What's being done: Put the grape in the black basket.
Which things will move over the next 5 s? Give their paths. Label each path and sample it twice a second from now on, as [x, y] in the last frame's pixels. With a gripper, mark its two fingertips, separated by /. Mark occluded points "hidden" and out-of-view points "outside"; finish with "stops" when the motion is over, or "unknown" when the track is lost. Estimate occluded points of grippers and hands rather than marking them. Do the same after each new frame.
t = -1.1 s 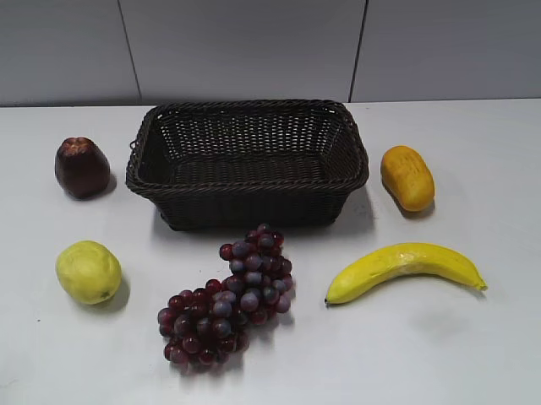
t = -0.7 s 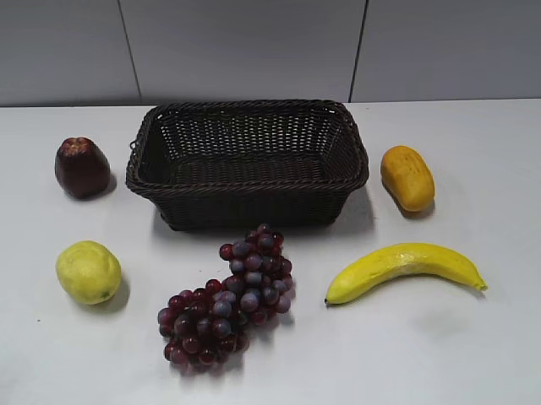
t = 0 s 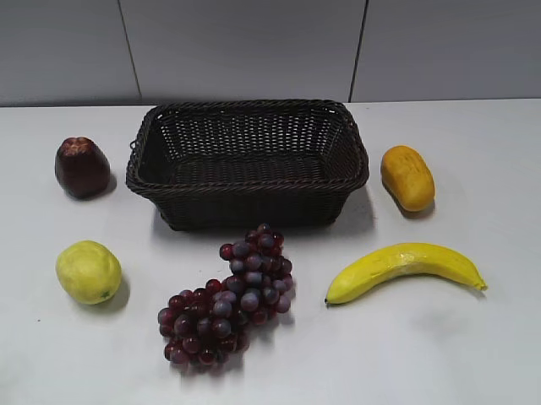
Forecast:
bunch of purple grapes: [227, 301] [227, 301] [227, 301] [225, 302] [224, 306] [225, 244] [228, 136] [231, 83] [238, 125] [242, 154] [241, 156]
robot's right gripper: outside [431, 193]/[482, 195] [256, 270]/[311, 255] [219, 267]/[271, 259] [225, 277]/[262, 271] [238, 273]/[255, 269] [224, 132]/[238, 129] outside [236, 73]/[246, 70] [240, 151]/[256, 146] [241, 104]/[284, 88]

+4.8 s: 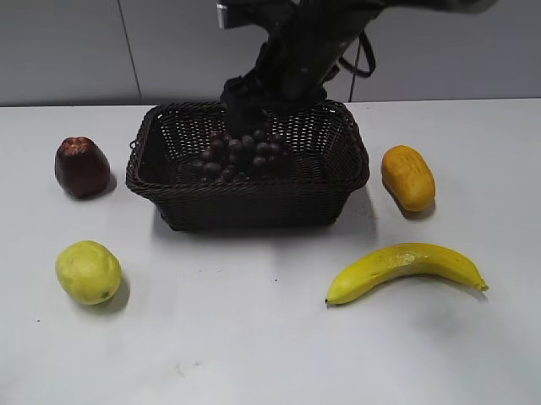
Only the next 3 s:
robot's right gripper: [232, 136]/[273, 121] [312, 79]/[358, 65] [442, 66]/[495, 59] outside outside stops

